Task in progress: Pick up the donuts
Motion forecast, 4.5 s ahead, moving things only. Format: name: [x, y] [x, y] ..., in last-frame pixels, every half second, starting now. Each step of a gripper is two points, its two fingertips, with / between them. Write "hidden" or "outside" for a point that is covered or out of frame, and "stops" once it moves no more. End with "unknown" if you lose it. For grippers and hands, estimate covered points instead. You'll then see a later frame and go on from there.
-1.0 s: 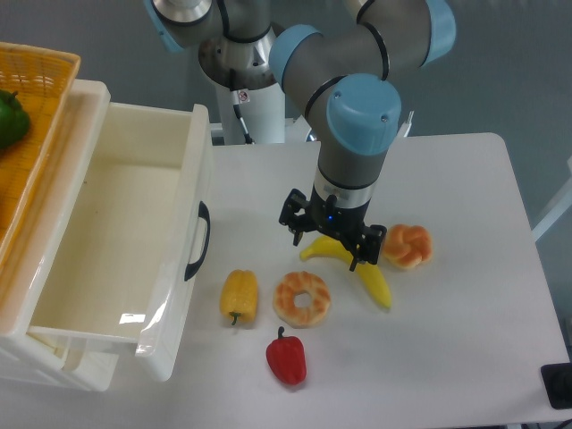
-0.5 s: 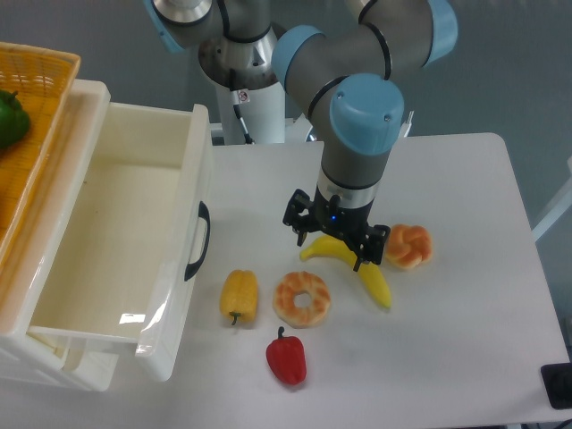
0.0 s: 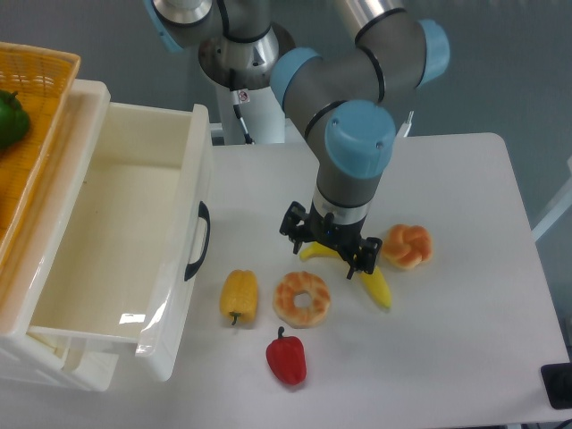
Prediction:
ring-shaped glazed donut: [301, 298] [301, 298] [301, 298] [301, 298] [301, 298] [301, 299] [301, 300] [299, 291] [294, 275] [290, 259]
gripper: [349, 271]/[300, 248] [340, 287]/[293, 264] [340, 307]/[296, 284] [353, 318]/[309, 296] [350, 319]/[308, 297] [340, 316]/[299, 294] [330, 314]/[305, 301] [316, 311]/[316, 311] [323, 308]/[323, 308] [312, 284]/[312, 284]

